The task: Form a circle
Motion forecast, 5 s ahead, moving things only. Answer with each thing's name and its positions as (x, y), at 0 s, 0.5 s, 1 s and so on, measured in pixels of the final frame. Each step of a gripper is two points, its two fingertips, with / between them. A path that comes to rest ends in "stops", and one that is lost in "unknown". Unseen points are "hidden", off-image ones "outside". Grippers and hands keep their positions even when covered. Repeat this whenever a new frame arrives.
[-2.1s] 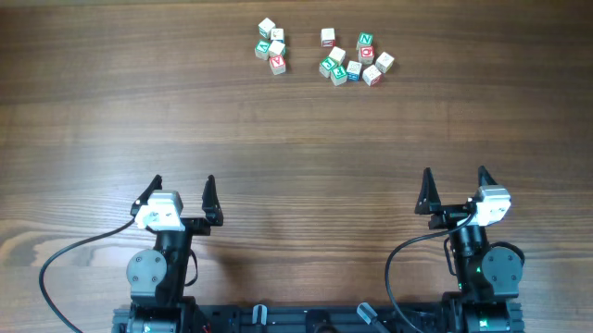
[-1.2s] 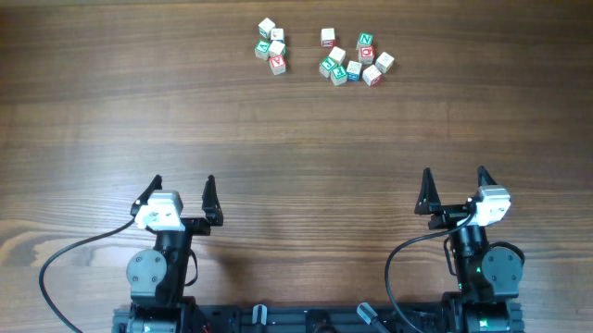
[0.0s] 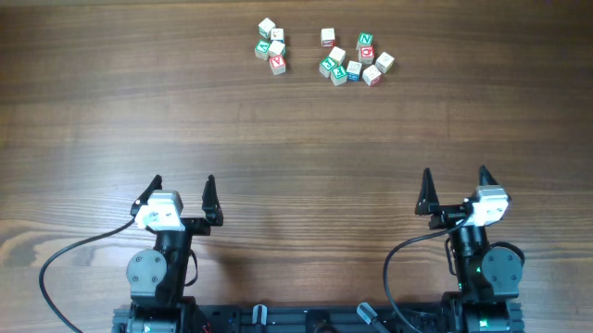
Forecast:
right gripper: (427, 167)/(483, 166) (412, 173)/(461, 165) (411, 157)/(438, 157) (406, 118)/(417, 124) (394, 89)/(406, 96) (382, 65)/(398, 76) (369, 54)/(389, 67) (356, 45)/(380, 50) (356, 56)/(376, 58) (375, 63)/(396, 65) (394, 70)/(417, 71)

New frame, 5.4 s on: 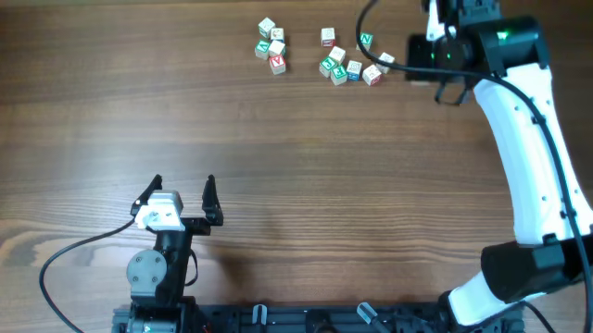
red O letter block: (421, 76) (431, 111) (432, 134) (439, 129) (459, 129) (468, 130) (473, 130) (473, 130) (473, 130) (474, 133) hidden
right gripper: (410, 76)/(433, 77) (420, 109)/(442, 112) (422, 130)/(441, 137) (429, 125)/(448, 133) (448, 124)/(467, 133) (459, 125)/(476, 135) (465, 125)/(482, 136) (463, 124)/(484, 139) (462, 124)/(485, 140) (453, 107)/(476, 124) (400, 82)/(423, 94)

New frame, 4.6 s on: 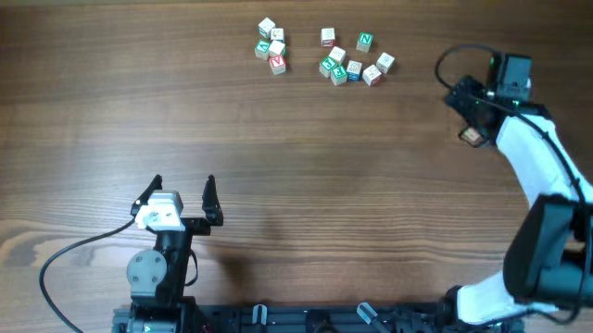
white block with yellow side: (337, 56) (337, 56) (337, 56) hidden hidden hidden (394, 89) hidden hidden hidden hidden
right gripper: (451, 103)/(473, 120) (387, 77)/(410, 88) (322, 52)/(347, 56) (323, 58)/(347, 62) (328, 59)/(347, 62) (331, 55)/(350, 57) (381, 85)/(403, 90) (397, 99)/(418, 105) (413, 113)/(432, 120) (429, 127)/(447, 135) (436, 130)/(454, 138)

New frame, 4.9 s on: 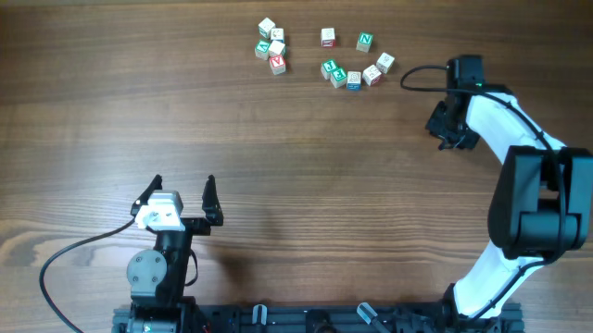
right gripper: (434, 130)/(451, 138) (445, 131)/(464, 137) (442, 130)/(466, 137) (442, 130)/(466, 137) (442, 130)/(466, 137) (442, 130)/(466, 137) (404, 92)/(426, 101) (362, 74)/(384, 78) (317, 67)/(340, 64) (329, 63)/(348, 60) (377, 71)/(398, 73)

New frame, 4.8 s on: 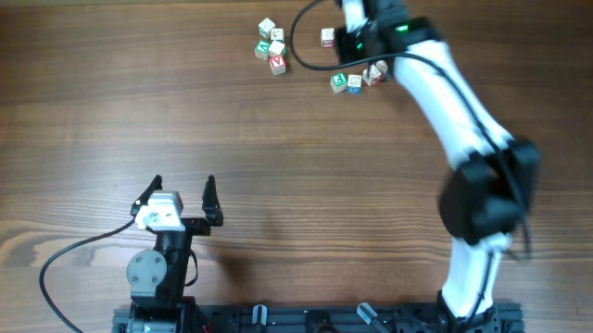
green J letter block: hidden (467, 117) (473, 132) (478, 146) (469, 149) (467, 158) (469, 157) (468, 153) (468, 152) stops
right gripper: (338, 51)/(359, 48) (436, 100)/(457, 110) (463, 125)/(483, 137) (469, 140)/(486, 152) (461, 143)/(477, 155) (459, 151)/(475, 164) (462, 149)/(478, 163) (462, 144)/(477, 160) (463, 136)/(480, 155) (471, 111)/(487, 127) (470, 113)/(485, 127)

